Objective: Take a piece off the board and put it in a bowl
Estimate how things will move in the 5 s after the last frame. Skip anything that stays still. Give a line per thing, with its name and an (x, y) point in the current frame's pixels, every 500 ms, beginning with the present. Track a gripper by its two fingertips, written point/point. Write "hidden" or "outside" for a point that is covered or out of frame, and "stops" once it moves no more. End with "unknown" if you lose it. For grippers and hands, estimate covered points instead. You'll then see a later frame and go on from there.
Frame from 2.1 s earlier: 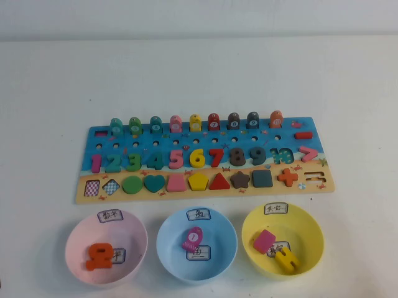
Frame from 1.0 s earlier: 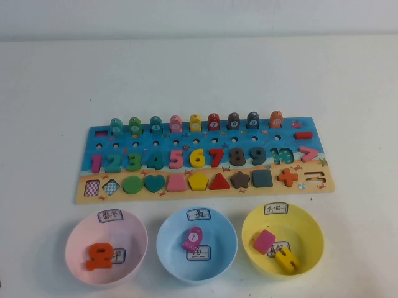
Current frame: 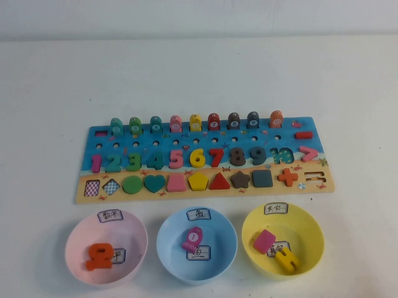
robot's left gripper: outside outside (48, 174)/(48, 174) (82, 163)/(82, 163) (86, 164)/(99, 165) (85, 169)/(98, 170) (86, 167)/(100, 169) (88, 175)/(101, 176) (89, 170)/(102, 171) (88, 165)/(101, 166) (88, 164)/(101, 165)

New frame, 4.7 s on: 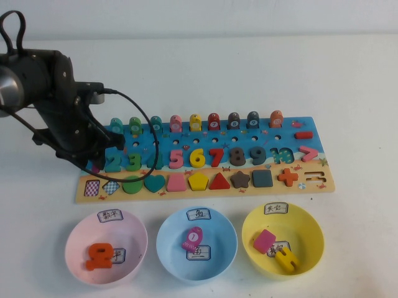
magenta number 1 piece: (96, 163) hidden hidden hidden hidden (89, 149) (85, 180) (105, 214) (118, 225) (125, 232) (132, 238)
robot's left gripper: (87, 164)/(101, 165) (88, 168)/(101, 169) (92, 169)/(98, 170) (93, 170)/(96, 170) (92, 167)/(95, 167) (82, 147)/(85, 148) (73, 191)/(76, 192) (93, 219)/(97, 220) (111, 233)/(114, 234) (123, 239)/(126, 239) (122, 249)/(125, 250)

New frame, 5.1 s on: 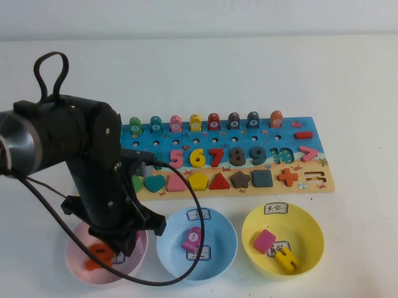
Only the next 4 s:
magenta number 1 piece: (134, 240) (129, 244) (123, 248) stops
robot's left gripper: (123, 249)/(126, 250) (122, 245)/(135, 249) (110, 207)/(119, 210) (49, 213)/(50, 213) (15, 257)/(16, 257) (35, 249)/(35, 249) outside outside outside

